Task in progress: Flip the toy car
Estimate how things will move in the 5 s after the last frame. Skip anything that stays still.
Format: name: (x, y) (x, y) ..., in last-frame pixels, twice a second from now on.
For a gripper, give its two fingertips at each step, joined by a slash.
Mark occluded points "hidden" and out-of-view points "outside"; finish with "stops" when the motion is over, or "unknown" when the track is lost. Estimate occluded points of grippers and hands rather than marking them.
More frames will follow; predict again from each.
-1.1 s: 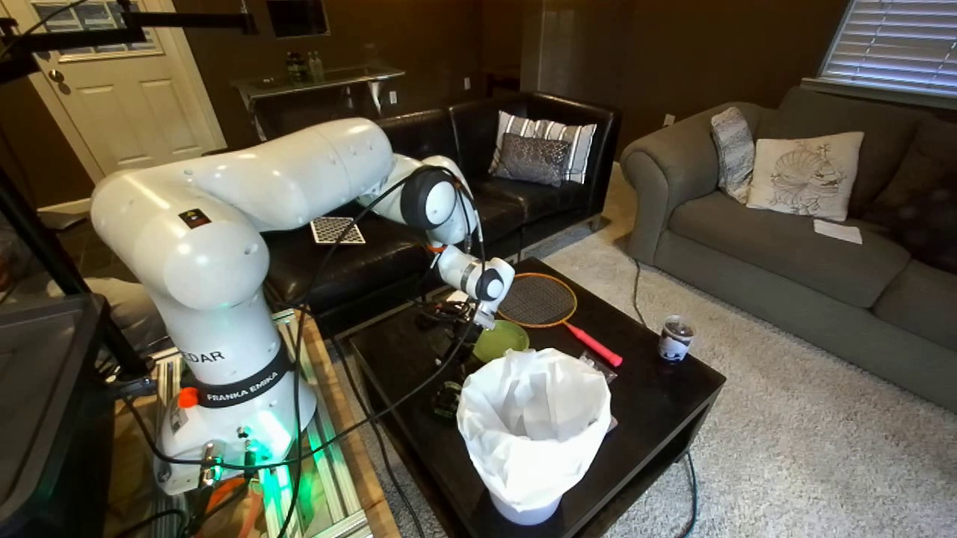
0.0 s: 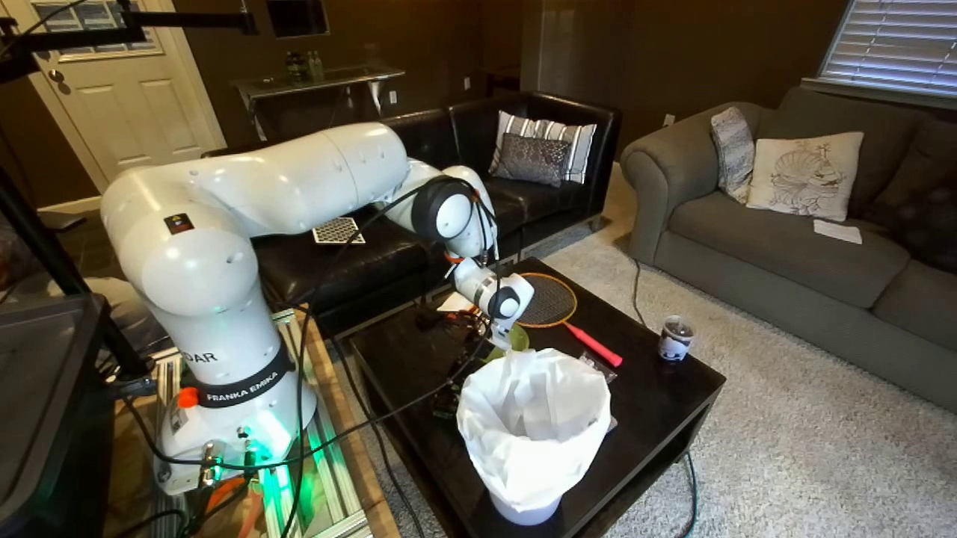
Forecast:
small green toy car: (447, 400) (443, 391) (436, 377) (430, 365) (428, 357) stops
gripper: (448, 392)/(452, 391) (444, 385)/(446, 382) (437, 373)/(438, 368) (429, 360)/(429, 354) (427, 354)/(426, 346) (425, 354)/(422, 345) (428, 353)/(424, 344) (432, 352)/(428, 344) (437, 354)/(427, 340) (448, 358)/(430, 337) (444, 351)/(424, 329)

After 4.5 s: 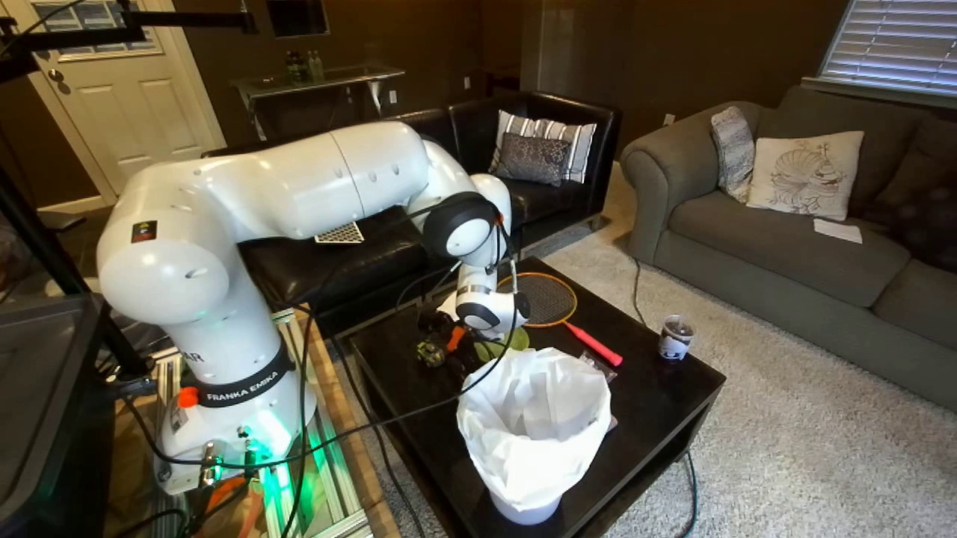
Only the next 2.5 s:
gripper: (448, 358)/(429, 336) (443, 350)/(423, 329) (435, 334)/(414, 316) (433, 318)/(411, 306) (430, 309)/(408, 298) unknown

